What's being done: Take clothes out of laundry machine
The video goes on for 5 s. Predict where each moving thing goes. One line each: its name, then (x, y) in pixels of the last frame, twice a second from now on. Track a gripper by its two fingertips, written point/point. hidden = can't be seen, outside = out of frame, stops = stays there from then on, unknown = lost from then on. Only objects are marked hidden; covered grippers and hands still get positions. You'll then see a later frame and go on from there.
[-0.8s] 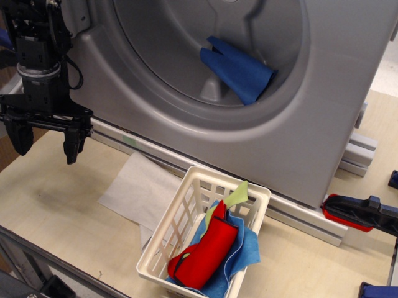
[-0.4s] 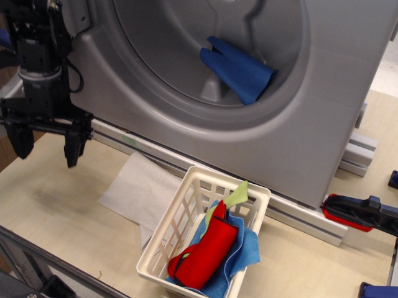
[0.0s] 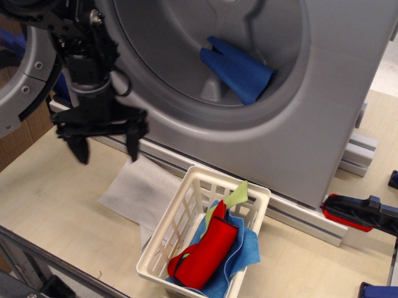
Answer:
dark blue cloth: (239, 71) (239, 71) (239, 71) (239, 71) (240, 73) (246, 75) (246, 97) (211, 146) (177, 195) (193, 223) (192, 235)
black robot gripper: (84, 163)/(134, 161) (123, 142)/(170, 132) (162, 120)/(206, 103) (201, 98)/(242, 73) (209, 90)/(241, 71) (217, 88)/(236, 77) (230, 107)/(239, 102) (204, 143)/(214, 140) (178, 179)/(188, 178) (187, 210)/(196, 209) (184, 226)/(194, 225)

